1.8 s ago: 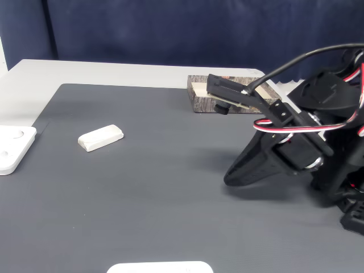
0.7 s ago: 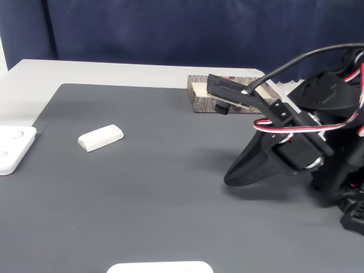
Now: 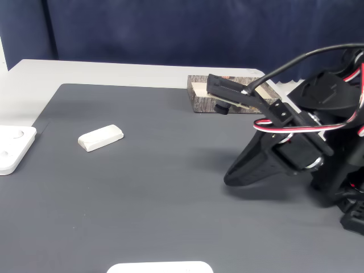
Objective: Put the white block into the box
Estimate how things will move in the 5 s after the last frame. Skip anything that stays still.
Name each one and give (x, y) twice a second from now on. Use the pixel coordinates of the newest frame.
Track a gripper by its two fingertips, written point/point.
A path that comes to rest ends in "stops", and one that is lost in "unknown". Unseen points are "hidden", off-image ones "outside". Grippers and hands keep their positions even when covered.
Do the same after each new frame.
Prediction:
gripper: (239, 190)/(238, 190) (239, 190)/(238, 190) (238, 190)/(238, 190) (238, 189)/(238, 189) (244, 186)/(244, 186) (228, 158)/(228, 158) (211, 132)/(210, 132) (194, 121)/(194, 120) (175, 118)/(175, 118) (154, 111)/(154, 111) (139, 113)/(139, 112)

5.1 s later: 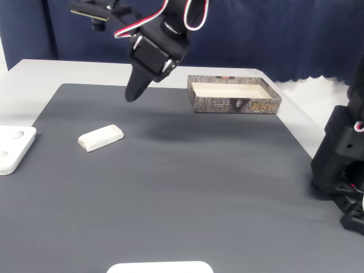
gripper: (134, 111)/(134, 110) (116, 111)/(116, 110) (105, 102)/(105, 102) (102, 106)/(102, 106) (104, 113)/(104, 112) (107, 115)/(107, 115) (106, 118)/(106, 118) (111, 122)/(111, 122) (110, 125)/(110, 125) (103, 124)/(103, 124) (100, 121)/(100, 121)

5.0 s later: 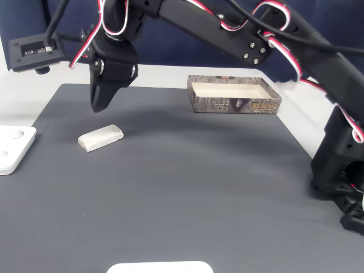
gripper: (100, 121)/(100, 121) (98, 120)/(98, 119) (104, 122)/(104, 122) (106, 126)/(106, 126) (105, 128)/(105, 127) (107, 134)/(107, 132) (106, 135)/(109, 125) (97, 131)/(100, 116) (98, 134)/(101, 117) (102, 135)/(103, 119) (102, 137)/(101, 121)

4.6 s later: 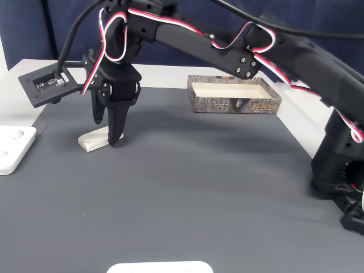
white block: (101, 138) (101, 138) (101, 138) (101, 138) (100, 137) (101, 137) (102, 136) (103, 136) (104, 133) (102, 122) (102, 115)
gripper: (102, 136)/(102, 120) (102, 137)/(100, 121) (102, 139)/(99, 124) (101, 139)/(98, 125) (104, 141)/(100, 129) (105, 141)/(102, 130) (106, 142)/(103, 134) (108, 142)/(104, 134) (110, 140)/(106, 132) (107, 124)/(103, 116) (106, 119)/(102, 111)

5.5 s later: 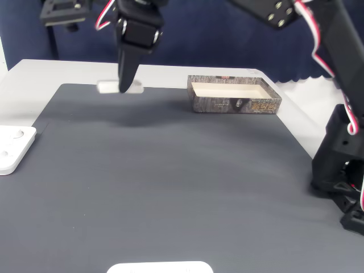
white block: (120, 86) (162, 79) (195, 78) (218, 83) (218, 80) (231, 80) (229, 84) (227, 88) (225, 92) (225, 93) (224, 95)
gripper: (127, 90)/(123, 83) (167, 83)/(163, 77) (199, 81)/(198, 75) (218, 83)/(220, 79) (216, 79)/(220, 76) (229, 78)/(234, 76) (226, 85)/(232, 83) (223, 85)/(229, 83) (221, 89)/(227, 87) (220, 87)/(226, 85) (221, 90)/(232, 86)

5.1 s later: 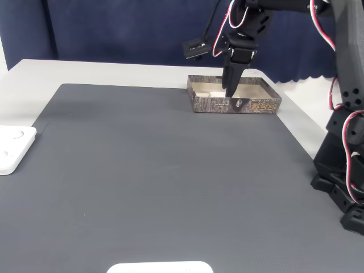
gripper: (221, 90)/(232, 86) (220, 81)/(232, 76) (217, 72)/(224, 67) (215, 84)/(215, 84) (194, 117)/(194, 117) (201, 156)/(200, 156) (221, 178)/(221, 178) (239, 183)/(239, 182) (249, 192)/(249, 192) (254, 198)/(253, 198) (254, 198)/(253, 198)

